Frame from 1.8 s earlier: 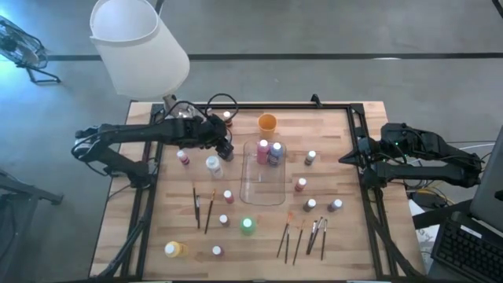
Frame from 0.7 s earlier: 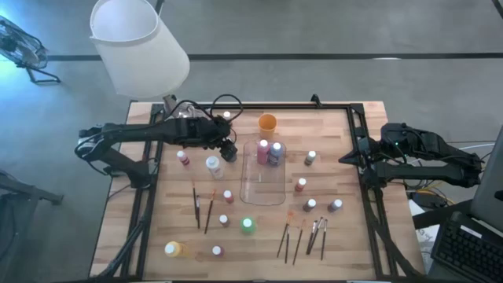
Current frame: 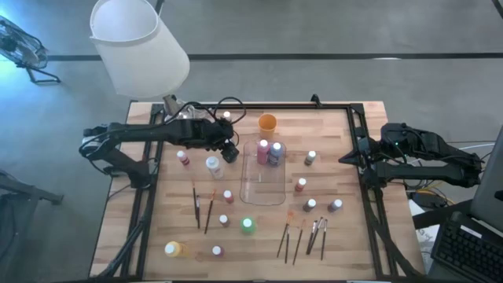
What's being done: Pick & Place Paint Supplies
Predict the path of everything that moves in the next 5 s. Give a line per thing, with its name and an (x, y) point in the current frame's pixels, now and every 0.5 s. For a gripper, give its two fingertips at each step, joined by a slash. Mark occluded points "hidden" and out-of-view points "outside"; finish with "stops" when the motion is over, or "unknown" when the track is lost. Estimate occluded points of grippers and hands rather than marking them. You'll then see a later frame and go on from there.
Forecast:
large gray paint bottle: (230, 150) (230, 150) (230, 150) (230, 150) (232, 146) (236, 142) (243, 144) (246, 148) (249, 152) (251, 156) (252, 157)
robot's left gripper: (224, 138)/(232, 145) (223, 139)/(230, 146) (226, 138)/(232, 145) (227, 139)/(231, 143) (227, 137)/(231, 141) (228, 121)/(232, 126) (235, 124)/(238, 130) (239, 136)/(242, 142) (244, 140)/(247, 147) (249, 146)/(251, 152) (250, 146)/(252, 152)

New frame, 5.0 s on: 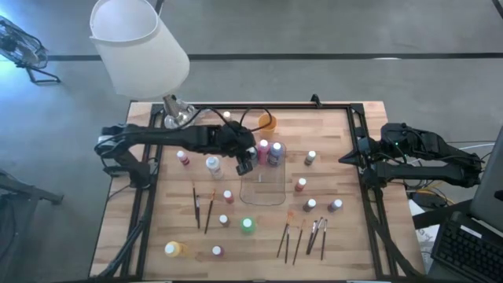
robot's left gripper: (250, 146)/(252, 152) (251, 147)/(253, 153) (251, 145)/(253, 153) (250, 139)/(253, 150) (253, 130)/(257, 143) (251, 128)/(255, 142) (239, 123)/(248, 135) (229, 108)/(240, 115) (226, 104)/(237, 109) (222, 102)/(234, 106) (219, 105)/(231, 108)

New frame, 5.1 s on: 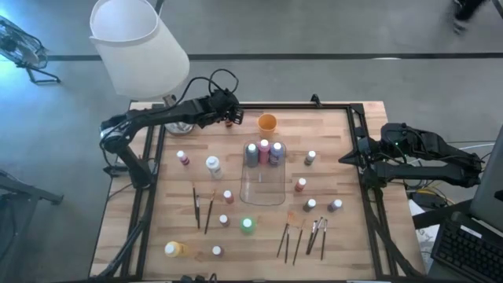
small brown paint bottle: (228, 119) (228, 119) (228, 119) (228, 119) (228, 119) (228, 119) (229, 119) (236, 116) (243, 113) (257, 140) (264, 153)
robot's left gripper: (220, 106)/(231, 109) (220, 109)/(231, 112) (220, 112)/(231, 115) (223, 114)/(233, 118) (222, 113)/(233, 116) (224, 113)/(231, 116) (225, 115)/(230, 117) (226, 110)/(231, 113) (237, 107)/(241, 111) (254, 133)/(255, 139) (261, 152)/(262, 158)

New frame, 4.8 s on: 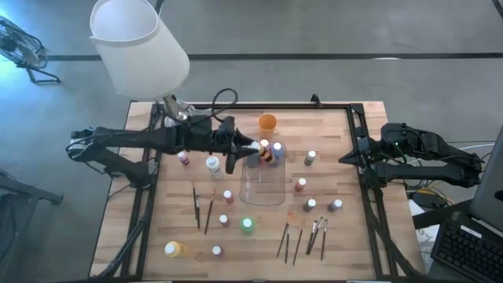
small brown paint bottle: (263, 153) (266, 154) (267, 157) (269, 160) (270, 163) (270, 162) (270, 163) (271, 167) (272, 167) (273, 166) (272, 163)
robot's left gripper: (257, 144)/(258, 150) (263, 155)/(264, 161) (265, 146)/(267, 153) (265, 152)/(267, 158) (267, 155)/(270, 161) (266, 149)/(268, 155) (267, 155)/(270, 161) (268, 162)/(272, 167) (268, 161)/(273, 166) stops

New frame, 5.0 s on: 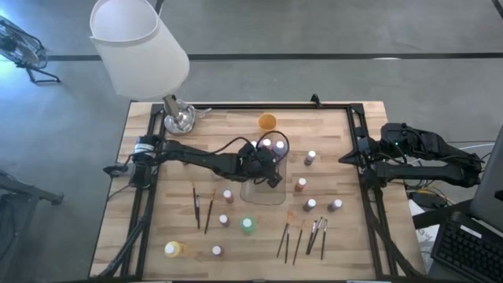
robot's left gripper: (269, 157)/(273, 162) (269, 158)/(273, 162) (268, 157)/(273, 163) (269, 154)/(275, 160) (255, 149)/(261, 157) (234, 147)/(239, 156) (198, 136)/(205, 142) (175, 133)/(184, 138) (165, 147)/(173, 151) (173, 153)/(181, 157) (173, 154)/(184, 158)

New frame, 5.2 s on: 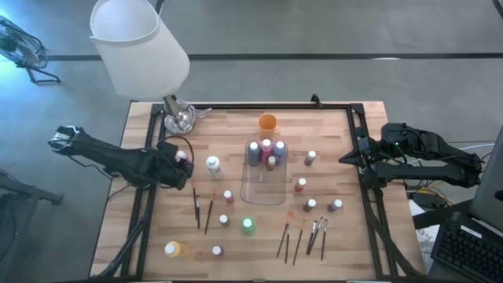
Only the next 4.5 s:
small magenta paint bottle: (183, 158) (183, 158) (183, 158) (183, 158) (187, 156) (195, 152) (206, 148) (219, 150) (233, 157) (244, 165)
robot's left gripper: (174, 155)/(186, 159) (175, 152)/(186, 156) (176, 152)/(186, 154) (178, 152)/(184, 153) (181, 151)/(186, 153) (190, 142)/(196, 145) (201, 137)/(206, 142) (213, 141)/(217, 146) (229, 150)/(232, 157) (239, 155)/(241, 163)

